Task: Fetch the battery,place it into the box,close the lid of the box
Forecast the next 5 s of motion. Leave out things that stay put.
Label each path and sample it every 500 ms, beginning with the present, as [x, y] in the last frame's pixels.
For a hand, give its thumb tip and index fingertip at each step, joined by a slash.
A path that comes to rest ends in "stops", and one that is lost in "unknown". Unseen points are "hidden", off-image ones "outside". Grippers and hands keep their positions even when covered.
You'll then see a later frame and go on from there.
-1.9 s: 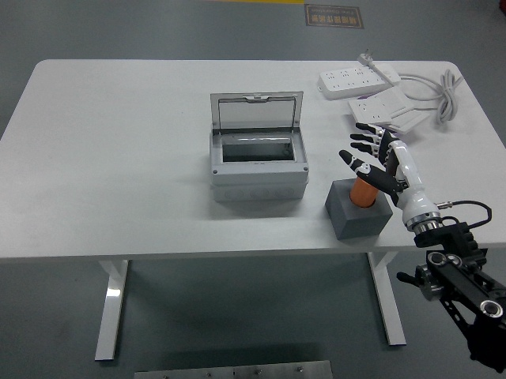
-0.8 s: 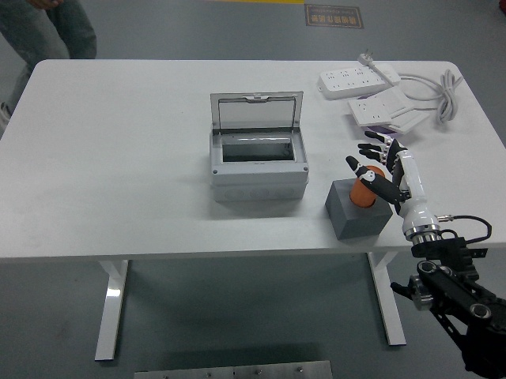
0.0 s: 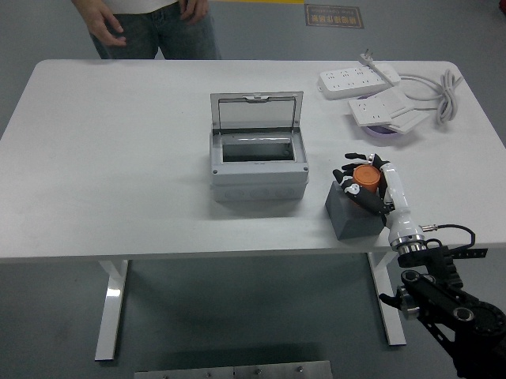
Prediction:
orange cylindrical battery: [363, 187] [362, 188] [364, 189] [372, 188] [376, 187] [378, 180] [369, 150] [339, 132] [307, 124] [287, 119] [280, 121]
five-fingered robot hand: [334, 171]/[345, 156] [334, 171]/[344, 156] [345, 182]/[345, 160] [357, 177]/[356, 156] [361, 176]/[360, 157] [362, 167]/[362, 150] [349, 139]/[346, 124] [316, 132]/[311, 119] [290, 135]/[282, 118] [271, 132]/[264, 114] [262, 133]/[257, 115]
human hand on the left: [122, 31]/[125, 43] [169, 45]/[170, 58] [217, 121]/[207, 131] [226, 125]/[212, 135] stops
human hand on the right: [182, 9]/[182, 19] [289, 58]/[289, 69] [280, 122]/[300, 123] [280, 123]/[301, 132] [280, 122]/[302, 135] stops

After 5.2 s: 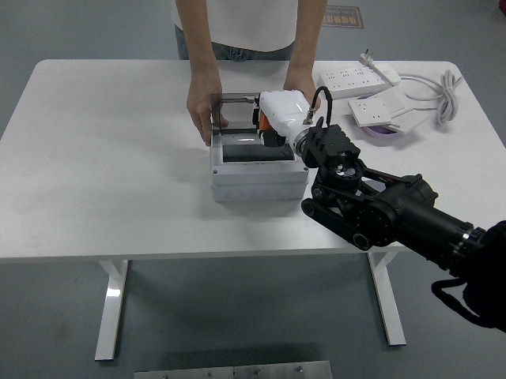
orange cylindrical battery: [277, 122] [275, 131] [283, 140] [279, 146] [266, 144] [262, 143] [264, 148] [266, 158] [268, 166] [268, 166] [267, 160]
light grey box: [259, 163] [261, 166] [263, 169] [266, 170] [270, 172] [271, 172] [271, 172] [271, 172] [271, 172] [271, 171] [270, 166]
transparent hinged box lid: [256, 111] [257, 114] [259, 117] [262, 118] [268, 120] [269, 121] [269, 121] [269, 121] [269, 120] [268, 119] [267, 114]
five-fingered robot hand: [260, 134]/[255, 116] [258, 143]/[253, 125] [266, 151]/[261, 134] [262, 156]/[258, 140] [247, 156]/[242, 138] [244, 154]/[238, 137] [241, 153]/[240, 137] [230, 150]/[240, 139] [227, 147]/[243, 138] [232, 141]/[247, 134] [235, 110]/[244, 112]
human hand on the left: [227, 125]/[212, 138] [228, 127]/[213, 141] [229, 130]/[213, 144] [232, 130]/[216, 146] [237, 132]/[220, 149] [238, 132]/[221, 149] [238, 132]/[221, 149] [238, 132]/[221, 149] [238, 132]/[221, 149] [238, 132]/[221, 148] [236, 127]/[220, 145]
human hand on the right: [280, 122]/[303, 136] [282, 123]/[305, 137] [285, 126]/[308, 140] [289, 127]/[312, 141] [293, 128]/[316, 143] [294, 129]/[317, 144] [294, 129]/[317, 144] [294, 129]/[317, 144] [294, 128]/[317, 143] [294, 128]/[318, 143] [292, 123]/[317, 137]

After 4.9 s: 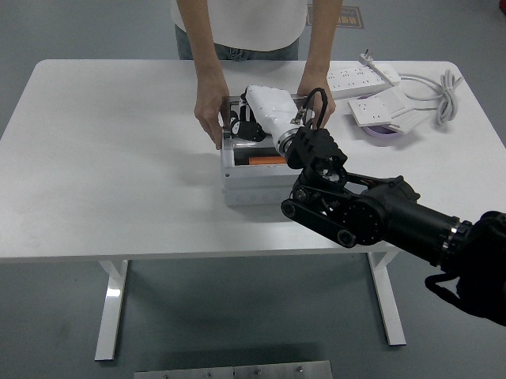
transparent hinged box lid: [267, 114] [266, 112] [267, 115] [269, 119] [269, 119] [269, 119] [269, 119] [269, 121] [269, 130] [269, 132] [269, 139]
five-fingered robot hand: [233, 118]/[242, 119] [241, 78]/[250, 84] [233, 77]/[251, 79] [217, 77]/[246, 67] [221, 100]/[249, 88] [227, 110]/[255, 97] [235, 116]/[263, 101] [234, 115]/[263, 101] [234, 119]/[264, 108] [231, 122]/[267, 117] [226, 131]/[267, 127]

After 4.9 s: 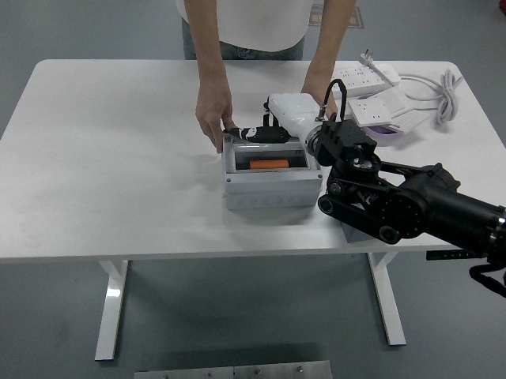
transparent hinged box lid: [269, 137] [269, 148] [270, 153] stops
five-fingered robot hand: [224, 131]/[266, 126] [234, 132]/[272, 128] [261, 116]/[294, 117] [306, 96]/[315, 116] [372, 75]/[350, 97] [438, 69]/[397, 84] [462, 80]/[415, 88] [443, 84]/[397, 93] [430, 70]/[384, 78] [440, 54]/[392, 62] [453, 41]/[403, 49]
human hand on the left: [236, 132]/[221, 148] [220, 103]/[216, 119] [169, 19]/[168, 28] outside outside outside outside outside outside outside outside
human hand on the right: [293, 127]/[319, 141] [296, 121]/[319, 135] [277, 73]/[286, 88] outside outside outside outside outside outside outside outside

